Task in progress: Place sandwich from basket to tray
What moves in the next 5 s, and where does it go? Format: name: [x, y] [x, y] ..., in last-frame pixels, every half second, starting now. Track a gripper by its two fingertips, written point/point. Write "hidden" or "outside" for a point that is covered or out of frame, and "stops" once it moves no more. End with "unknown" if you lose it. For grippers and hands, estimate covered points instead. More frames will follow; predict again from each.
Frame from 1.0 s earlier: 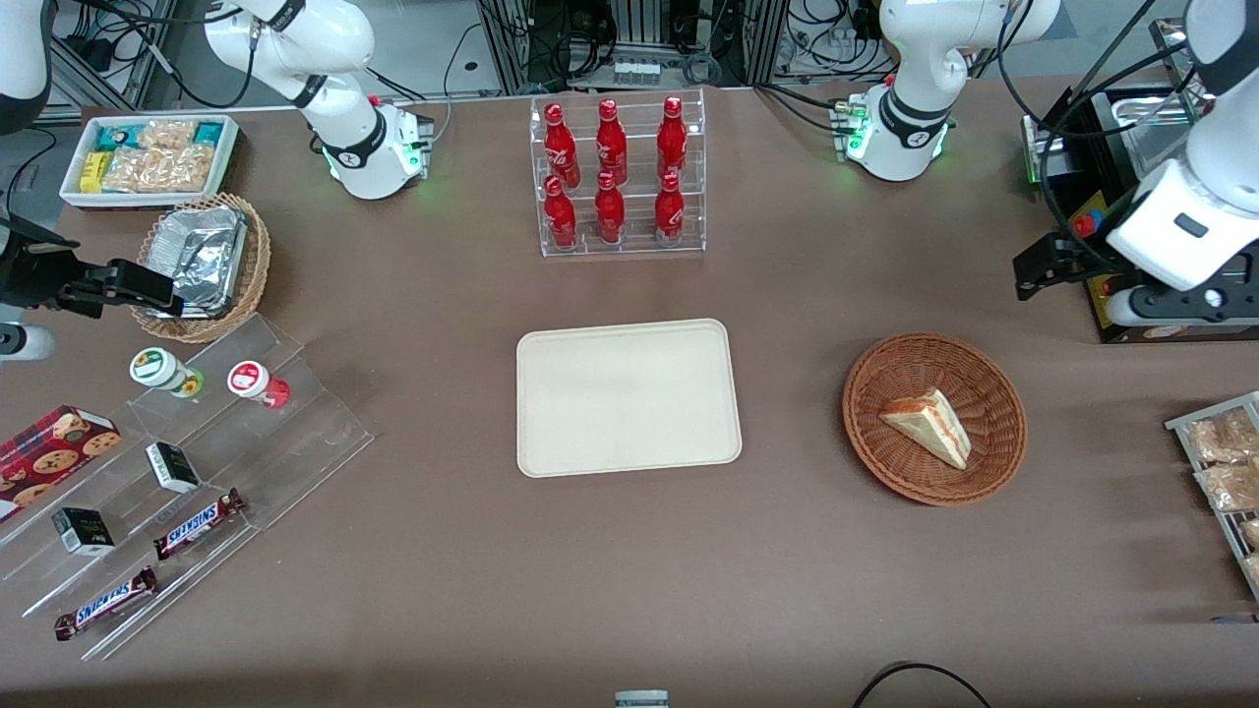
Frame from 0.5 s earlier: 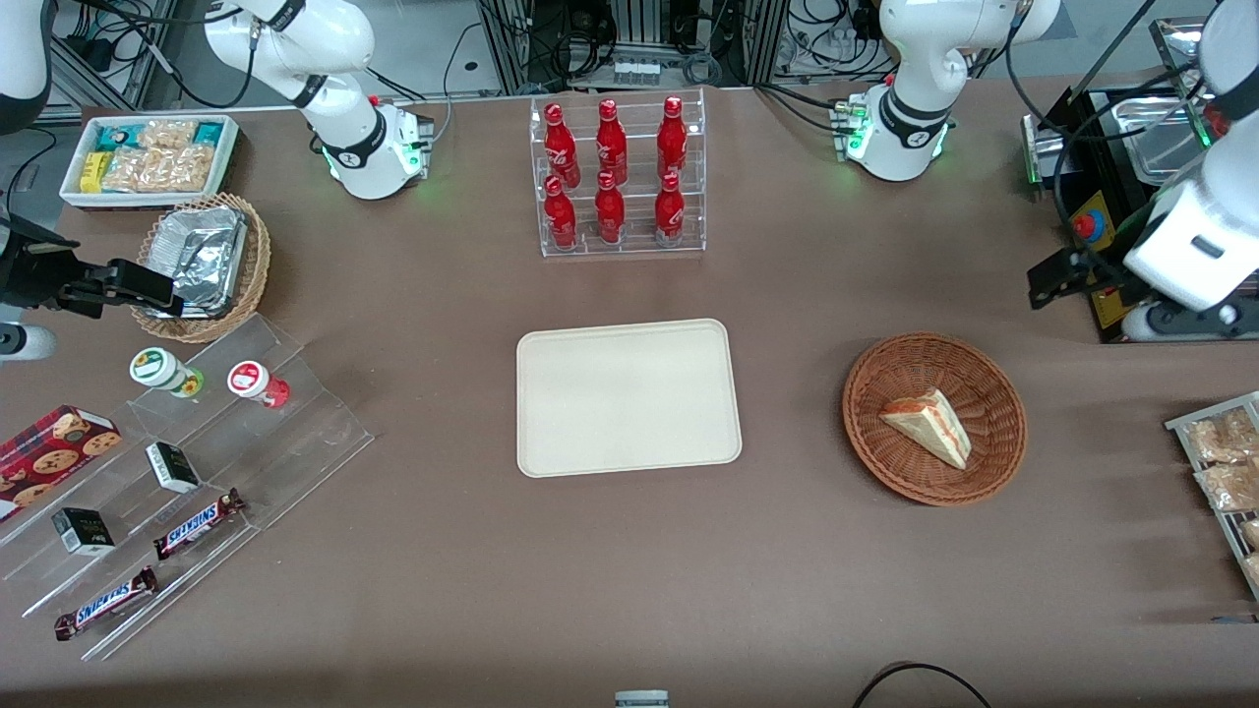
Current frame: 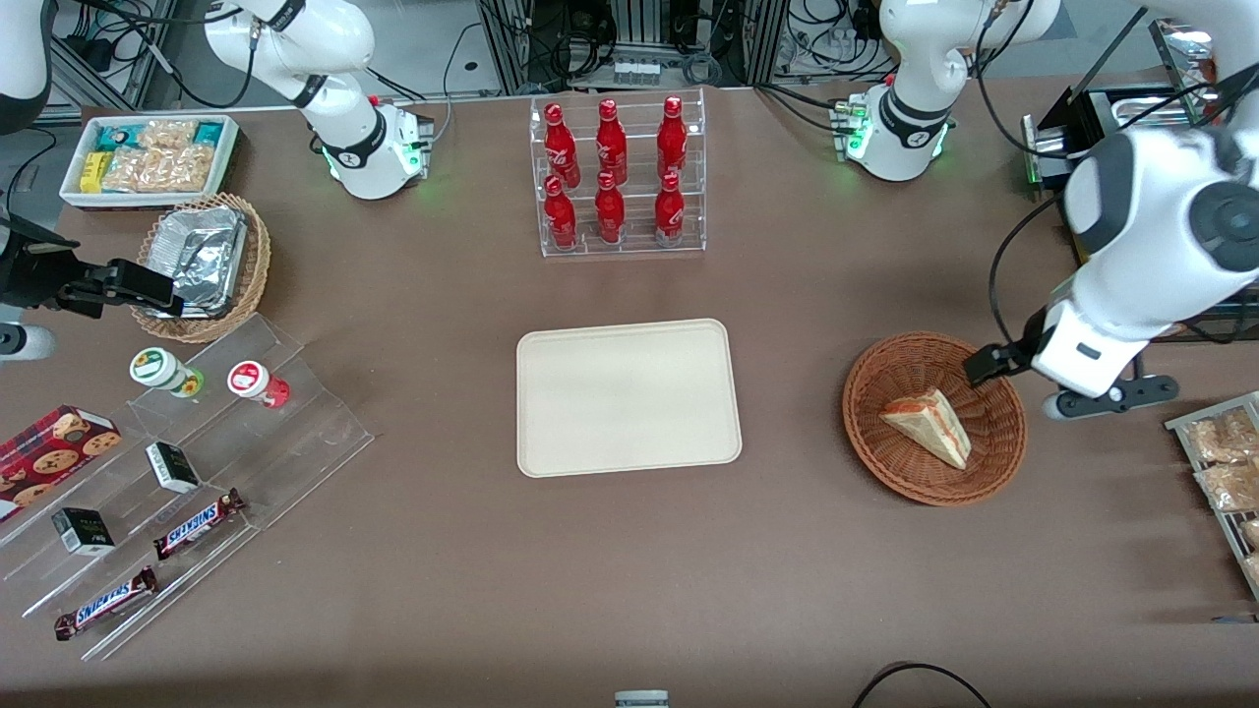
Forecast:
triangular sandwich: [931, 425] [931, 425] [931, 425] [917, 423] [862, 418] [807, 412] [745, 408] [653, 411] [629, 411] stops
gripper: [973, 382]/[1037, 369] [947, 415]/[992, 385] [924, 425]/[965, 395] [915, 423]/[948, 398] [930, 426]/[943, 416] [888, 400]/[897, 395] [720, 374]/[730, 371] [638, 388]/[648, 387] [623, 391]/[632, 391] [621, 393]/[631, 392] [606, 388]/[655, 385]

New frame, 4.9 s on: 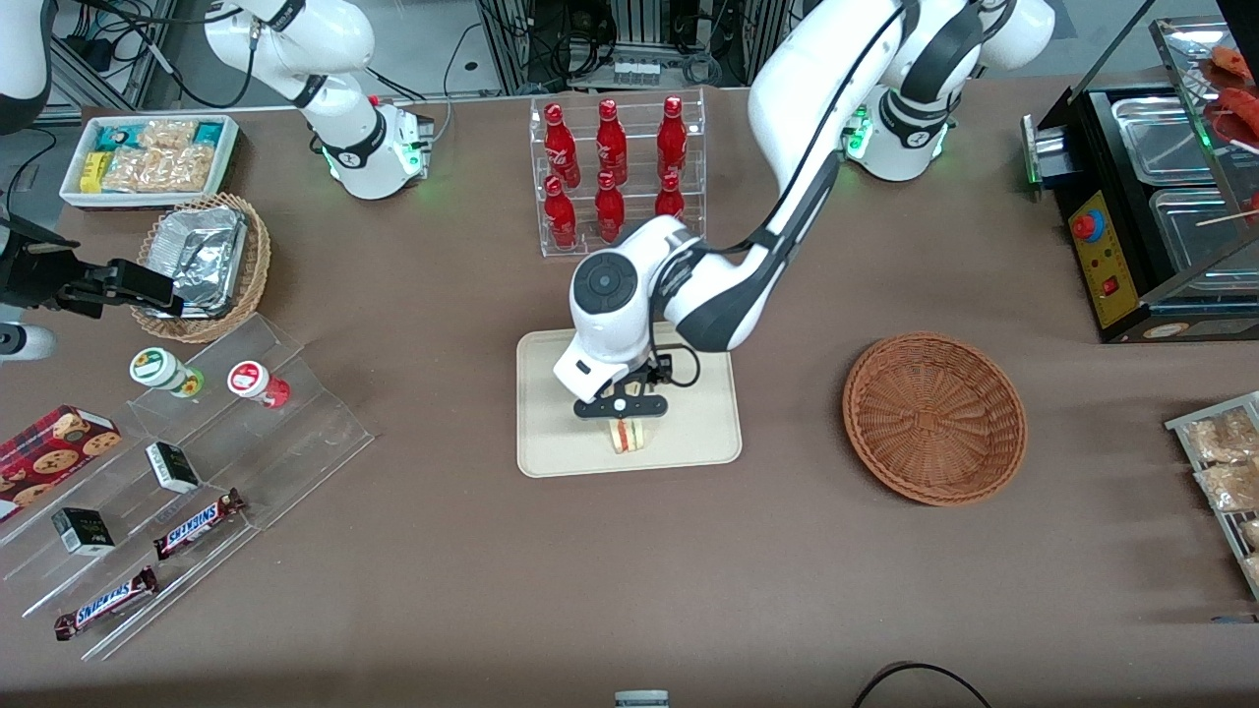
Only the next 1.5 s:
gripper: [606, 389]/[649, 387] [685, 375]/[751, 360] [849, 358]/[921, 336] [956, 358]/[1030, 338]

